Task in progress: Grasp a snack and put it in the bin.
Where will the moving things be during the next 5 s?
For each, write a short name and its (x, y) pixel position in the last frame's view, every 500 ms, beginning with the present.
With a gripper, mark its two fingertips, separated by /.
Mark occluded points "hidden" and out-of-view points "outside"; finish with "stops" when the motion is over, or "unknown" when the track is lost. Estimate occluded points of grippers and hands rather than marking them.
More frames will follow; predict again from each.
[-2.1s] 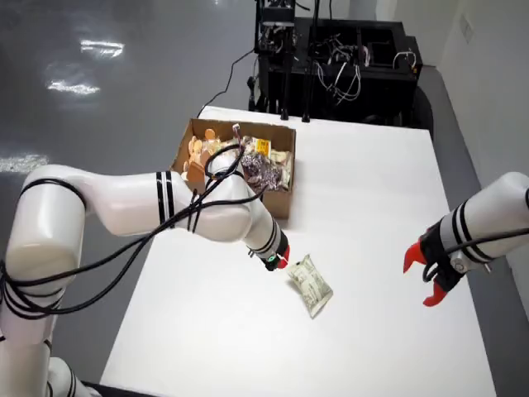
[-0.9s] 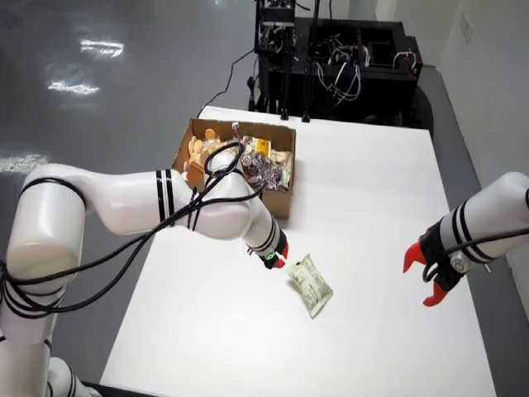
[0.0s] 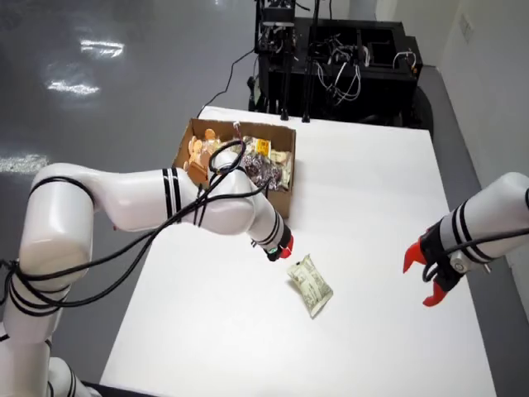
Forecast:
left gripper: (287, 256)/(292, 246) (294, 262)/(299, 251) (297, 269)/(304, 258) (296, 277)/(308, 263) (293, 287)/(311, 271) (291, 295)/(313, 276) (301, 297)/(321, 276) (305, 294)/(323, 272) (305, 294)/(321, 275) (305, 295)/(320, 279) (306, 293)/(319, 279)

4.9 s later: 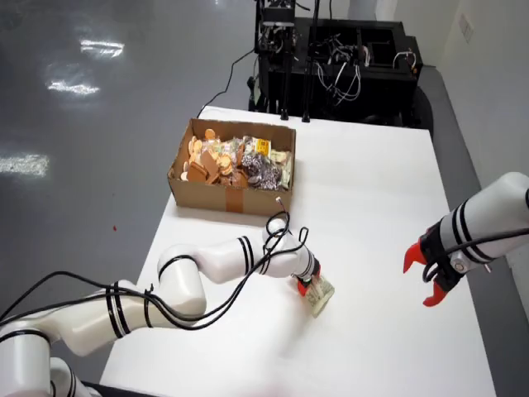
pale green snack packet: (313, 287) (316, 275) (318, 262) (317, 245) (300, 210) (284, 174) (272, 157) (267, 167) (259, 182) stops
left gripper: (305, 295)/(318, 281) (309, 282)/(320, 269) (313, 268)/(322, 257) (312, 250)/(321, 240) (295, 213)/(304, 204) (277, 177)/(287, 168) (266, 154)/(275, 143) (263, 153)/(269, 136) (261, 153)/(266, 135) (263, 161)/(269, 143) (269, 170)/(276, 152)

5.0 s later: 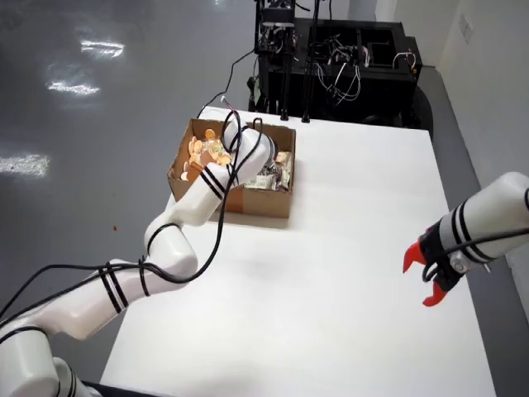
left gripper: (269, 170)/(276, 152) (287, 190)/(296, 173) (308, 223)/(317, 207) (321, 259)/(329, 243) (317, 267)/(325, 252) (313, 275)/(321, 260) (307, 280)/(315, 265) (305, 277)/(312, 264) (311, 280)/(317, 267) (311, 275)/(315, 262) (308, 269)/(313, 256)

